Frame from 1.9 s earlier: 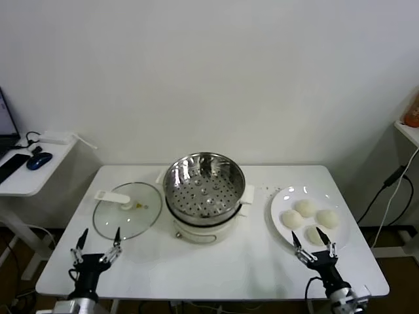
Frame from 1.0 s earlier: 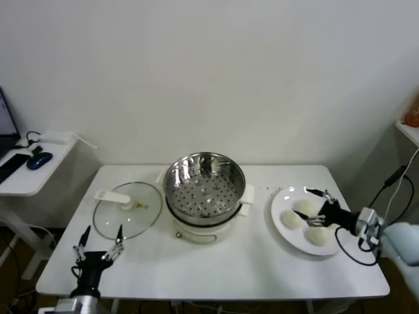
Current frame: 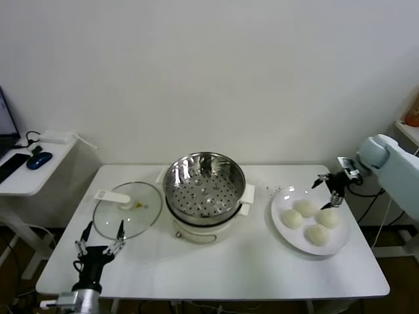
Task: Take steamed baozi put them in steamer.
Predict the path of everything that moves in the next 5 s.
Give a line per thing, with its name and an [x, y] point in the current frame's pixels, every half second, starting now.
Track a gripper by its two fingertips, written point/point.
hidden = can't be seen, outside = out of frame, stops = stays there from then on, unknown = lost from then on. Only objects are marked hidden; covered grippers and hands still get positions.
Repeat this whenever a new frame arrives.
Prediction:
white steamed baozi: [306, 208] [306, 208] [306, 208] [306, 208] [304, 207] [304, 202] [278, 185] [252, 168] [225, 160] [207, 167] [205, 173]
robot's left gripper: [90, 220]/[121, 219] [90, 220]/[121, 219] [90, 221]/[120, 220] [90, 222]/[120, 220] [90, 222]/[120, 220] [88, 223]/[118, 221] [91, 223]/[121, 221] [89, 223]/[120, 221] [84, 224]/[116, 222] [83, 227]/[114, 224] [83, 228]/[114, 225]
robot's right gripper: [313, 188]/[321, 208] [306, 191]/[314, 211] [301, 196]/[309, 216] [301, 198]/[309, 218] [302, 200]/[308, 216] [303, 191]/[309, 207] [288, 163]/[300, 178] [248, 152]/[266, 163] [209, 156]/[228, 161] [197, 167]/[215, 170] [197, 173]/[215, 174]

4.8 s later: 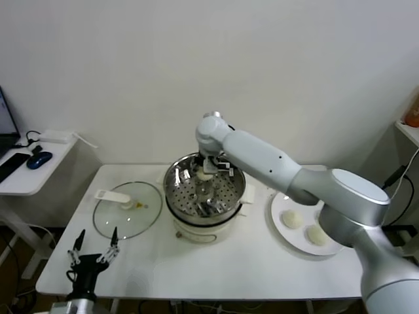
white steamed baozi: [292, 219] [292, 219] [292, 219] [292, 219] [292, 219] [292, 219] [292, 219] [292, 219] [292, 219] [292, 218] [289, 209]
robot's right gripper: [197, 171]/[215, 173] [196, 174]/[216, 176] [195, 172]/[218, 174] [212, 156]/[236, 161] [269, 159]/[285, 178] [297, 185]/[306, 207] [297, 201]/[304, 221] [290, 208]/[297, 229] [288, 209]/[295, 229] [290, 211]/[296, 227] [290, 201]/[294, 218]

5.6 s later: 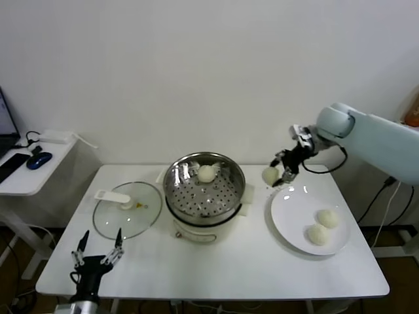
white steamed baozi: [271, 175] [234, 162] [200, 172] [189, 183] [185, 187] [183, 190] stops
robot's right gripper: [269, 167]/[273, 185] [232, 155]/[235, 172] [199, 165]/[202, 181] [188, 175]/[191, 191] [185, 180]/[187, 196] [184, 180]/[187, 199] [190, 175]/[194, 196] [235, 166]/[244, 187] [289, 189]/[302, 211] [310, 211]/[326, 233] [318, 218]/[332, 240]

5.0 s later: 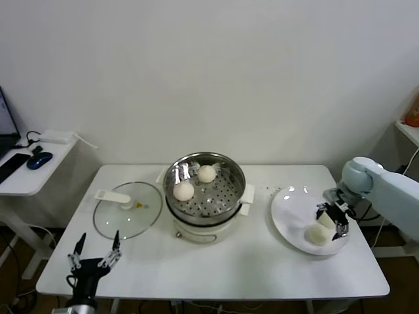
white steamed baozi: [318, 235] [318, 234] [318, 234] [315, 224] [308, 208] [276, 179] [237, 175] [212, 191] [206, 200] [204, 206] [204, 206]
robot's right gripper: [318, 218]/[333, 240] [313, 221]/[326, 242] [313, 224]/[326, 244] [313, 224]/[324, 241] [302, 204]/[317, 220] [271, 170]/[292, 180] [224, 170]/[246, 173] [202, 190]/[224, 189] [198, 204]/[219, 202] [195, 209]/[217, 206] [192, 208]/[218, 205]

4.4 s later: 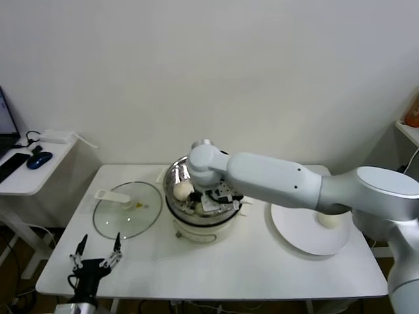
white steamed baozi: [328, 218] [328, 218] [328, 218] [328, 218] [328, 218] [328, 218] [328, 218] [328, 218] [328, 218] [328, 214] [312, 191]
robot's left gripper: [86, 233]/[117, 231] [86, 233]/[118, 231] [86, 233]/[118, 231] [89, 230]/[121, 229] [91, 229]/[123, 228] [93, 228]/[124, 227] [90, 228]/[122, 227] [88, 227]/[119, 225] [88, 228]/[119, 226] [88, 228]/[119, 226] [91, 227]/[122, 225]
robot's right gripper: [195, 208]/[217, 206] [192, 209]/[218, 206] [196, 197]/[222, 196] [239, 171]/[262, 186] [289, 170]/[300, 192] [320, 192]/[329, 214] [329, 201]/[340, 222] [326, 205]/[336, 226] [324, 209]/[333, 227] [326, 209]/[333, 225] [317, 190]/[324, 206]

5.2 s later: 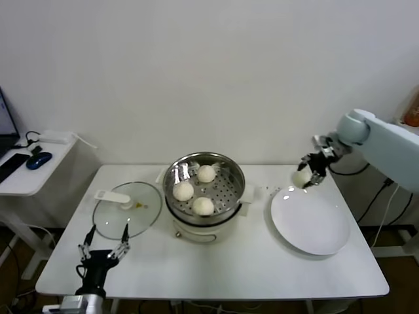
white steamed baozi: [302, 179] [263, 173] [231, 171] [229, 178] [227, 186] [227, 188] stops
robot's right gripper: [304, 176]/[310, 192] [262, 155]/[265, 171] [230, 161]/[234, 177] [222, 173]/[226, 189] [226, 177]/[230, 192] [226, 178]/[231, 195] [224, 173]/[229, 192] [228, 164]/[233, 184] [240, 154]/[235, 176] [254, 146]/[237, 166] [281, 169]/[257, 180]

